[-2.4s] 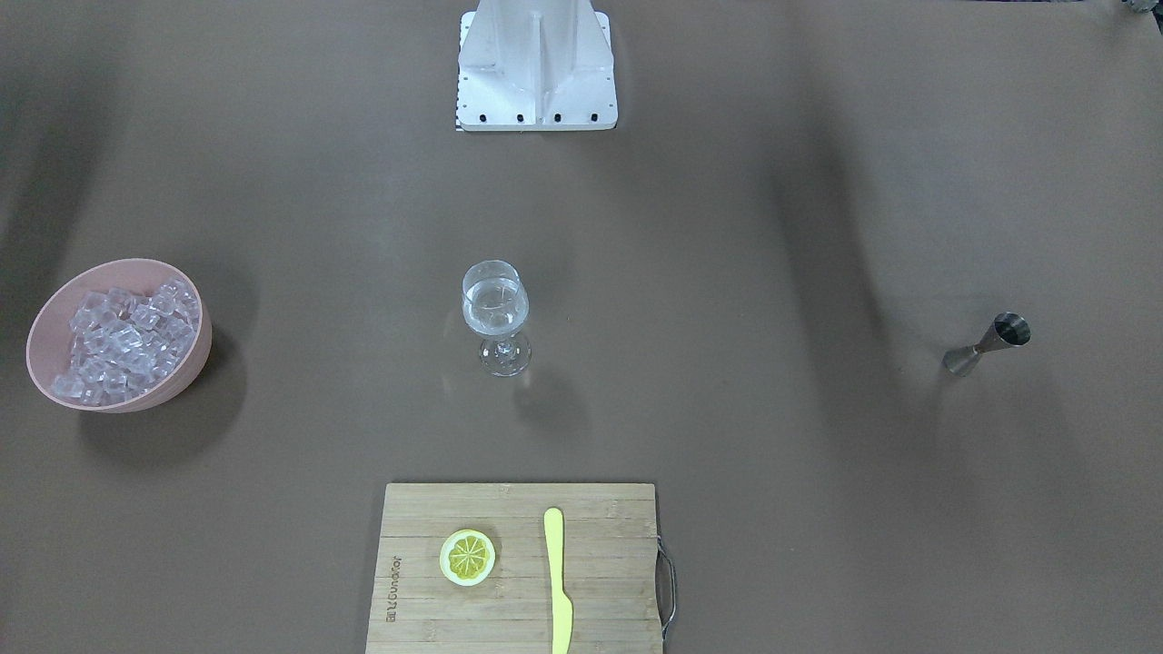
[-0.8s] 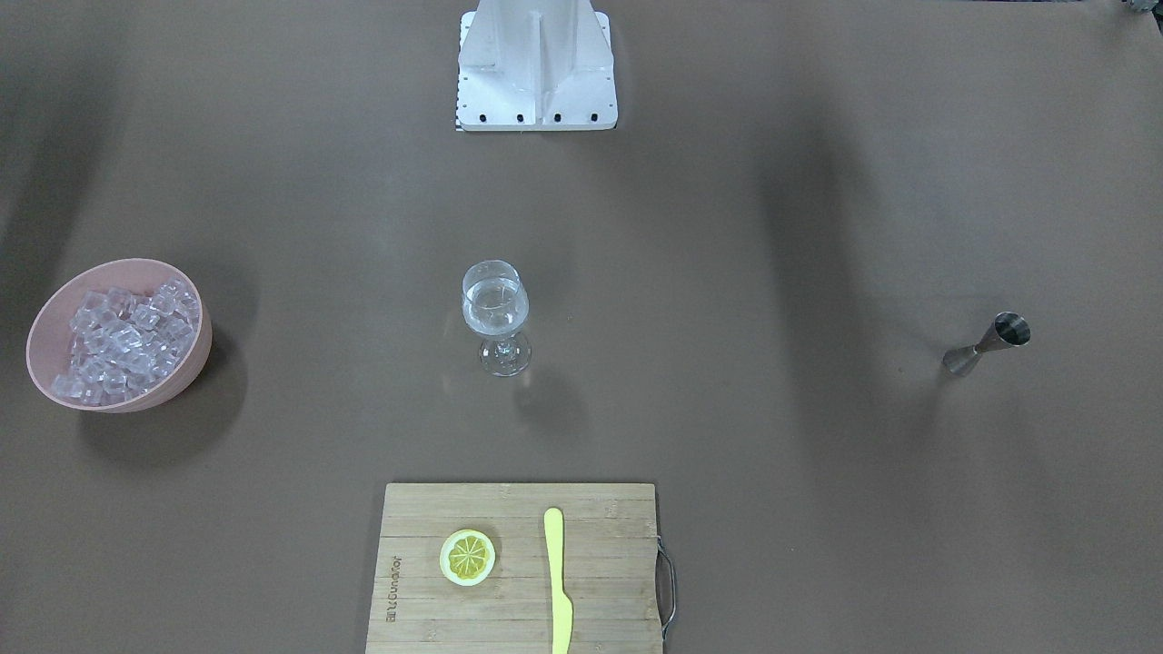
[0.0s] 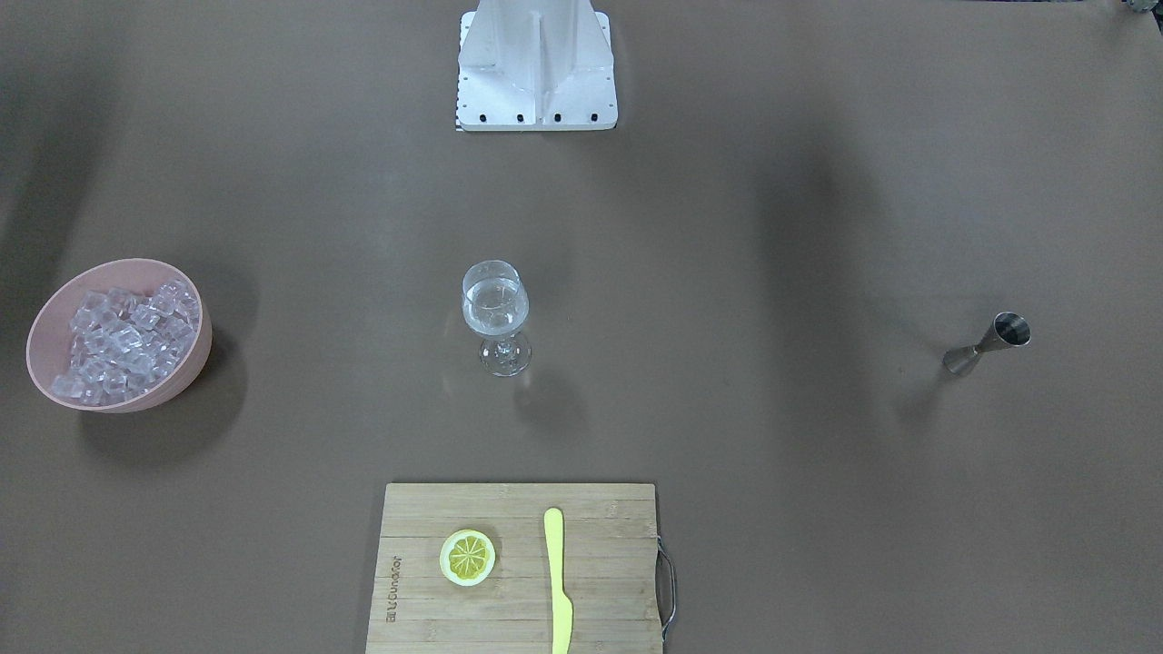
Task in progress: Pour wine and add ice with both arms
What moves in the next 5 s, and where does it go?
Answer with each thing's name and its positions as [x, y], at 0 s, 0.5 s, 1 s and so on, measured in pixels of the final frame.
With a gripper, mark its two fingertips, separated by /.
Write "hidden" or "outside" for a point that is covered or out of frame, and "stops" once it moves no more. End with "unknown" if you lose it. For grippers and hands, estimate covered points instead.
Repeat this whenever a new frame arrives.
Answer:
robot's left gripper: outside outside outside/[1134, 231] [1106, 289]/[1037, 283] [1079, 301]/[1006, 301] [1050, 292]/[979, 294] [1063, 271]/[993, 274] [1050, 288]/[981, 292] [1031, 315]/[967, 317] [1033, 331]/[969, 333] [1023, 341]/[963, 344]

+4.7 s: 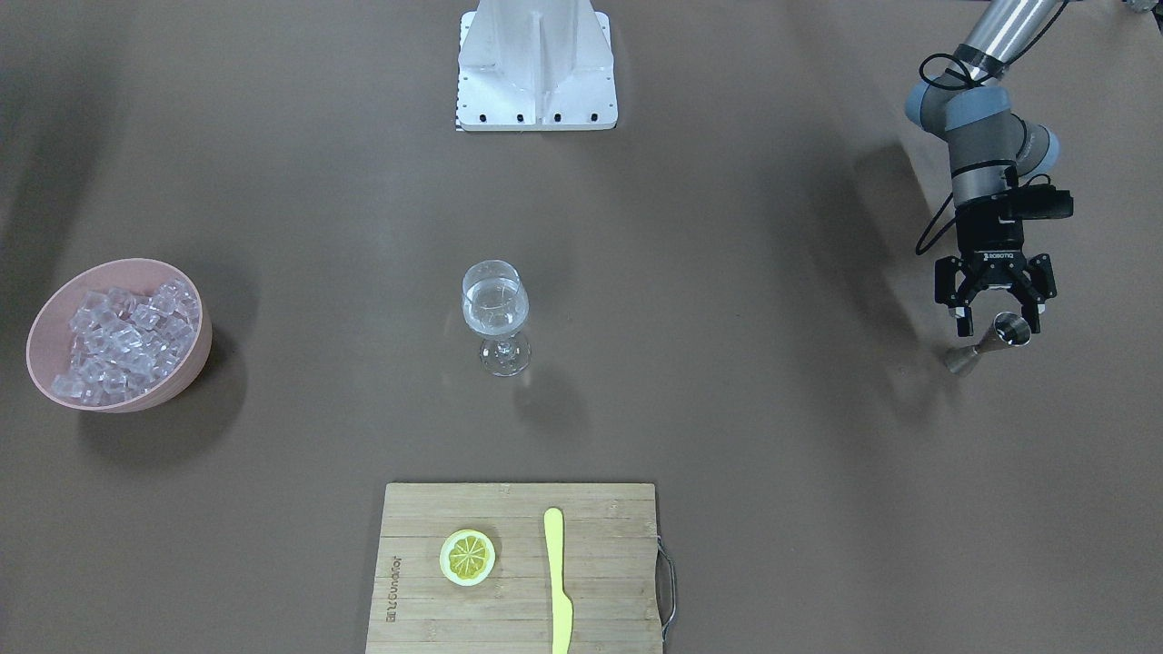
steel jigger: [989, 342] [989, 342] [989, 342] [989, 342] [989, 342] [990, 342] [991, 342] [992, 342] [965, 333] [929, 321] [875, 308]
robot's left gripper: [1030, 335]/[968, 337] [1016, 348]/[955, 351] [1014, 350]/[956, 351] [1007, 351]/[949, 351] [1008, 352]/[951, 352] [1010, 355]/[956, 355] [999, 362]/[973, 362] [993, 363]/[979, 363] [988, 361]/[973, 360] [946, 355]/[929, 352] [876, 342]/[857, 337]

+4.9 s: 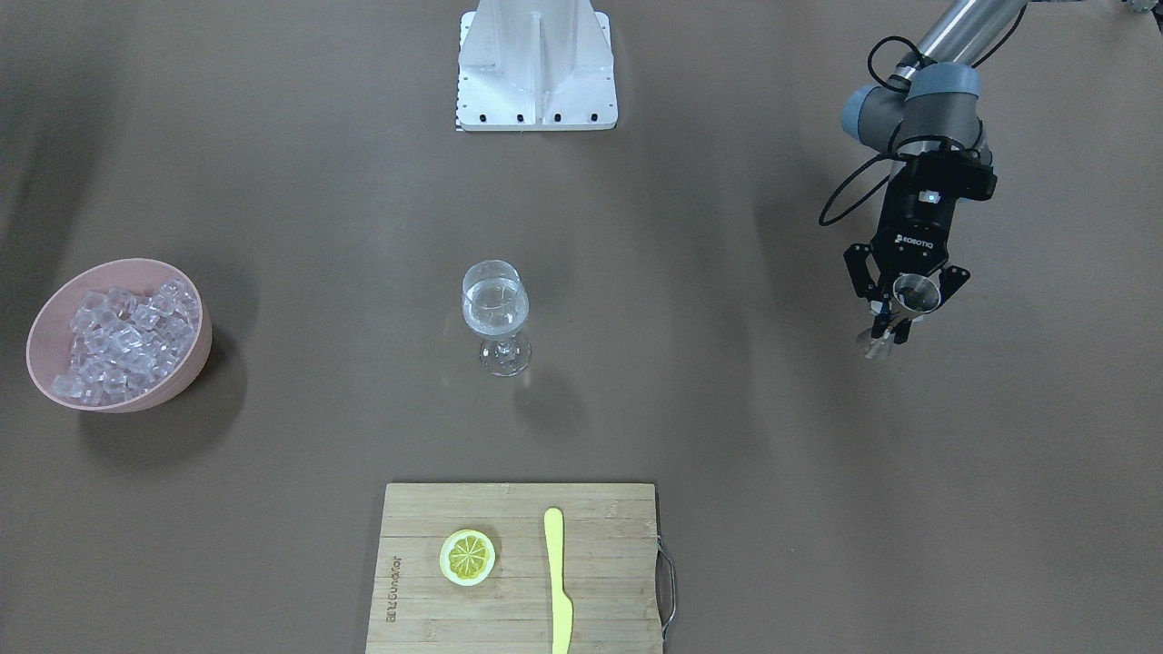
steel jigger: [901, 312] [797, 296] [697, 268] [630, 252] [577, 240] [566, 244] [556, 249] [545, 252] stops
robot's left gripper: [896, 343]/[877, 338] [792, 329]/[775, 321] [687, 301]/[674, 290] [619, 282]/[609, 269] [576, 271]/[566, 258] [561, 275]/[552, 263] [550, 275]/[541, 263] stops

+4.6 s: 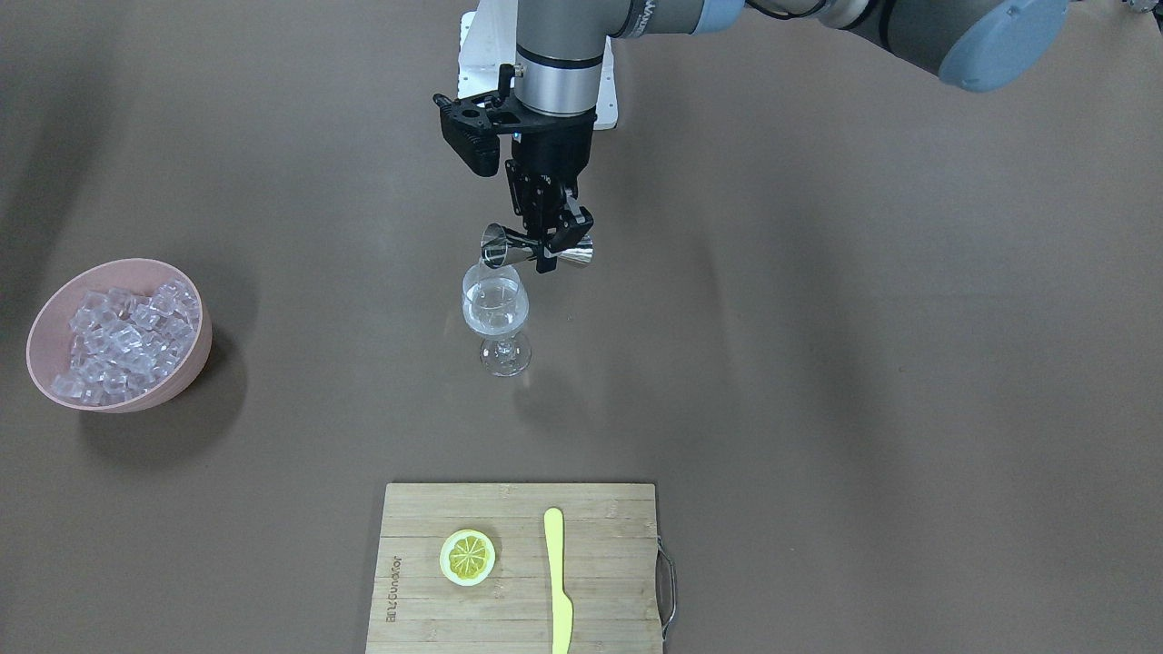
steel jigger: [534, 249] [542, 253] [550, 256] [555, 254] [558, 245] [549, 244] [538, 245] [528, 246] [555, 263] [586, 282] [656, 327]
robot's left gripper: [546, 272]/[537, 262] [548, 278]/[540, 268] [560, 280]/[552, 270] [570, 275]/[563, 266] [573, 267]/[567, 259] [558, 264]/[554, 256] [542, 271]/[538, 262] [543, 268]/[538, 259] [558, 270]/[553, 260] [595, 306]/[586, 293] [671, 349]/[660, 335]

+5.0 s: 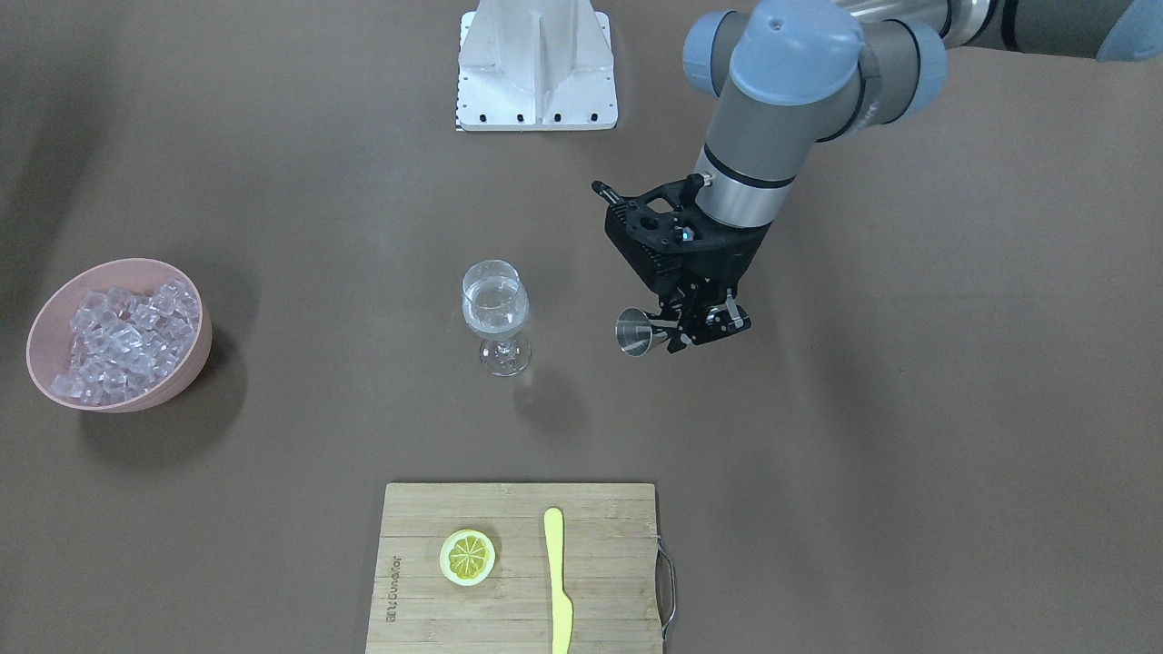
steel jigger: [658, 329] [764, 337] [871, 345] [969, 346] [1056, 342] [1111, 343] [1084, 349] [1055, 350] [1022, 344] [969, 342] [916, 341]
robot's left gripper: [673, 349]/[662, 335] [746, 354]/[732, 341] [870, 373]/[854, 361] [954, 358]/[936, 348] [1041, 366]/[1022, 359] [1101, 362]/[1085, 360] [1110, 370]/[1098, 372] [1043, 368]/[1030, 371] [1020, 361]/[1006, 366] [978, 360]/[964, 365] [915, 364]/[901, 367]

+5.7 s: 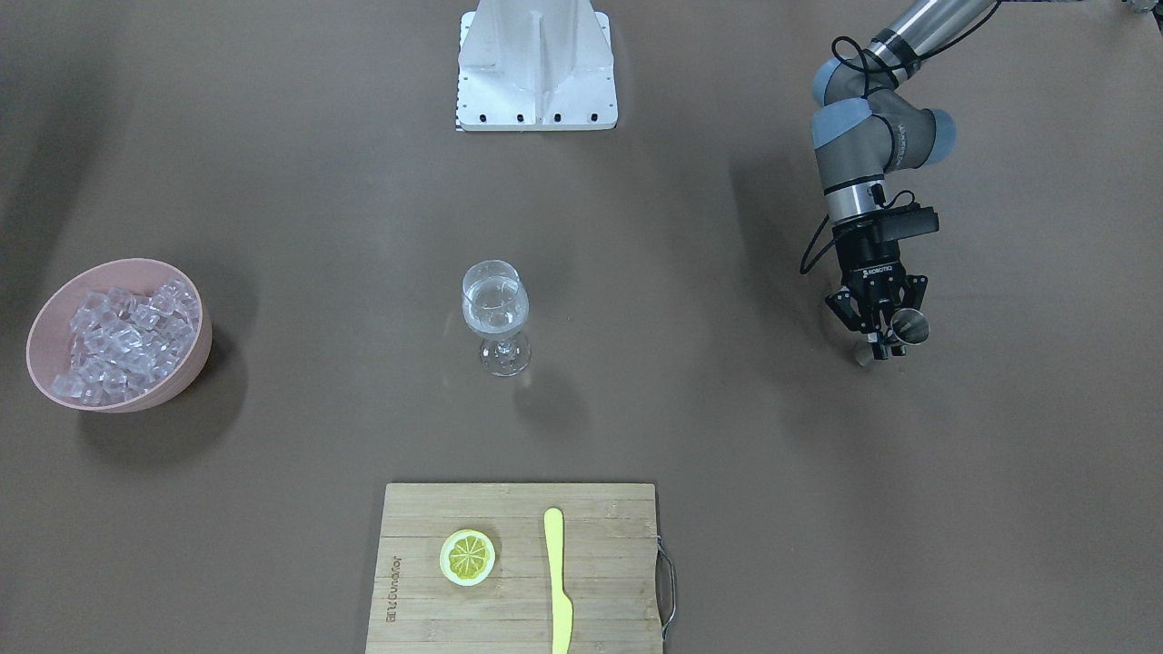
robot's left gripper: [898, 357]/[884, 360] [897, 355]/[882, 359] [909, 349]/[869, 358] [923, 336]/[861, 348] [920, 324]/[854, 332] [937, 294]/[866, 298] [941, 284]/[865, 282] [1019, 298]/[938, 285] outside/[1093, 259] outside outside

